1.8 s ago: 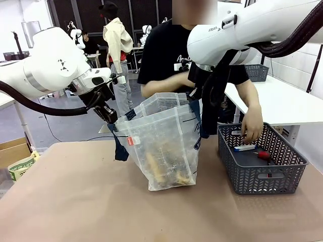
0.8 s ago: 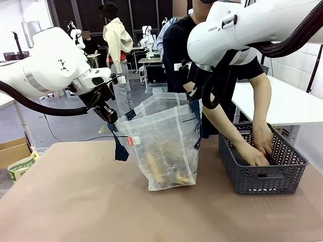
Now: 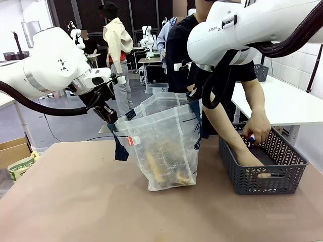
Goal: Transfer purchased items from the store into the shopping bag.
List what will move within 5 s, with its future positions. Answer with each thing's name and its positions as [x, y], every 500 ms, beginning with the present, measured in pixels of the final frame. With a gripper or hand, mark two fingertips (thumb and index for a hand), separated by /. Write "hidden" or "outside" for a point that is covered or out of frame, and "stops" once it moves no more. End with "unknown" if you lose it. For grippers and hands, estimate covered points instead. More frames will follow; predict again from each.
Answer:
white and blue utility knife: [254, 137] [255, 127] [244, 94] [208, 107] [173, 120] [172, 172] stops
red-handled screwdriver: [250, 136] [250, 128] [240, 92] [203, 106] [166, 119] [166, 177] [167, 180] stops
slim black and red tool: [273, 174] [270, 174] hidden hidden [147, 109] [158, 172] [159, 178] stops
hand on the left: [269, 174]/[264, 177] [269, 174]/[263, 177] [209, 104]/[207, 112] [182, 103]/[179, 113] [154, 103]/[151, 115] [136, 73]/[133, 81] outside outside outside outside outside
hand on the right: [245, 135]/[257, 143] [244, 127]/[252, 135] [236, 91]/[239, 99] [198, 95]/[198, 103] [160, 99]/[157, 107] [163, 81]/[155, 87] [211, 119]/[211, 125] outside outside outside outside

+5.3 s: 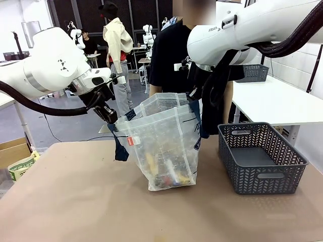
translucent shopping bag with navy handles: [161, 141] [161, 141] [161, 141] [161, 141] [161, 141] [161, 141] [163, 140] [165, 141] [167, 142] stops
dark gray perforated basket: [261, 159] [261, 159] [261, 159] [258, 141] [260, 120] [262, 98] [272, 92] [280, 93] [286, 95] stops
hand on the left: outside outside outside outside outside [235, 90]/[242, 99] [251, 88]/[261, 97] [267, 89]/[277, 96] [274, 90]/[284, 97] [258, 96]/[265, 103] [232, 106]/[233, 111]
hand on the right: outside [227, 127]/[226, 133] [243, 127]/[244, 133] [242, 118]/[237, 120] [240, 102]/[238, 106] [239, 86]/[238, 92] [246, 83]/[248, 88] [255, 84]/[258, 89] [260, 85]/[262, 90] outside [232, 95]/[228, 100]
robot's left gripper: [118, 130]/[118, 130] [118, 130]/[118, 130] [118, 130]/[118, 130] [118, 130]/[118, 130] [118, 130]/[118, 130] [118, 130]/[118, 130] [126, 123]/[126, 123] [138, 118]/[138, 118] [146, 116]/[146, 116] [150, 117]/[150, 117] [159, 119]/[159, 118]
robot's right gripper: [194, 112]/[194, 112] [194, 112]/[194, 112] [194, 112]/[194, 112] [194, 112]/[194, 112] [194, 112]/[194, 112] [194, 112]/[194, 112] [191, 112]/[190, 112] [184, 113]/[183, 113] [178, 112]/[178, 113] [177, 114]/[176, 114] [170, 112]/[170, 112]

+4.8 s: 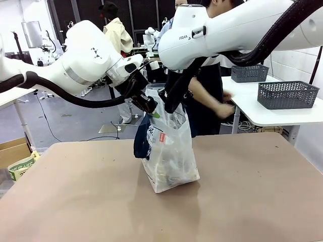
translucent shopping bag with navy handles: [168, 144] [170, 141] [170, 140] [166, 141] [164, 141] stops
dark gray perforated basket: [250, 73] [250, 73] [250, 73] [250, 73] [250, 73] [249, 76] [253, 82] [267, 85] [270, 85] stops
white and blue utility knife: [173, 171] [175, 168] [173, 168] [170, 168] [168, 168] stops
red-handled screwdriver: [172, 181] [173, 177] [171, 176] [166, 176] [164, 176] [162, 176] stops
hand on the left: [232, 106]/[233, 111] outside outside outside [209, 136]/[206, 141] [208, 135]/[204, 141] [206, 135]/[202, 141] [206, 135]/[202, 140] [205, 135]/[202, 140] stops
hand on the right: [232, 95]/[228, 100] outside outside outside outside [241, 74]/[241, 74] [245, 77]/[245, 81] [256, 79]/[256, 83] [260, 76]/[257, 83] outside outside
robot's left gripper: [158, 119]/[158, 119] [159, 116]/[159, 116] [156, 114]/[156, 114] [157, 110]/[156, 110] [158, 111]/[158, 111] [151, 112]/[151, 112] [146, 111]/[146, 111] [149, 111]/[148, 111] stops
robot's right gripper: [172, 113]/[171, 113] [170, 112]/[170, 112] [169, 113]/[169, 113] [168, 114]/[168, 114] stops

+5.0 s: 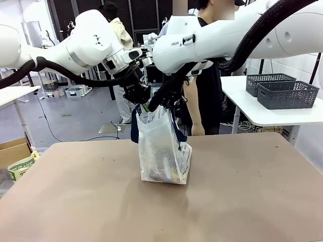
hand on the left: [203, 136]/[200, 141] [208, 135]/[205, 141] [209, 136]/[206, 142] [209, 136]/[205, 142] [208, 136]/[204, 142] [209, 136]/[205, 142] [212, 137]/[209, 143] [216, 137]/[213, 143] [220, 137]/[217, 143] stops
robot's left gripper: [150, 111]/[150, 111] [151, 111]/[150, 111] [157, 108]/[150, 110] [154, 110]/[139, 114] [155, 114]/[139, 119] [159, 112]/[143, 118] [161, 112]/[145, 119] [167, 112]/[150, 119] [169, 107]/[152, 116] [170, 105]/[152, 115] [173, 108]/[155, 118]
robot's right gripper: [167, 116]/[167, 116] [166, 117]/[165, 117] [165, 117]/[165, 117] [165, 117]/[164, 117] [164, 118]/[163, 118] [161, 120]/[161, 120] stops

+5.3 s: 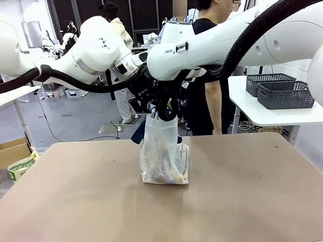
robot's left gripper: [173, 110]/[154, 119] [172, 112]/[153, 119] [169, 116]/[151, 121] [162, 119]/[154, 121] [157, 122]/[156, 122] stops
robot's right gripper: [160, 120]/[159, 119] [159, 119]/[159, 119] [159, 119]/[158, 119] [159, 119]/[159, 119] [159, 119]/[159, 118] [159, 118]/[159, 118] [161, 118]/[155, 114] [169, 118]/[154, 108] [179, 113]/[162, 100] [201, 105]/[181, 93] [207, 93]/[190, 83]

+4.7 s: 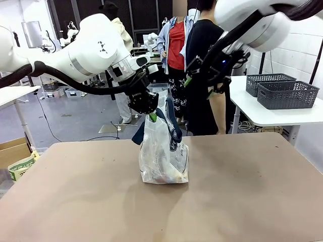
translucent shopping bag with navy handles: [162, 143] [162, 143] [162, 143] [162, 143] [162, 143] [162, 143] [162, 143] [163, 143] [163, 143] [159, 141] [145, 134]
white and blue utility knife: [165, 171] [165, 171] [165, 171] [165, 171] [165, 171] [165, 171] [165, 171] [165, 171] [166, 171] [161, 169] [145, 160]
red-handled screwdriver: [159, 178] [159, 178] [159, 178] [159, 178] [159, 178] [160, 178] [160, 178] [160, 178] [160, 178] [155, 176] [139, 166]
robot's left gripper: [156, 121]/[156, 121] [156, 121]/[156, 121] [156, 121]/[156, 121] [156, 121]/[156, 121] [156, 121]/[156, 121] [156, 121]/[156, 121] [159, 120]/[154, 121] [159, 120]/[154, 121] [157, 121]/[156, 121] [150, 117]/[149, 117] [141, 105]/[140, 105]

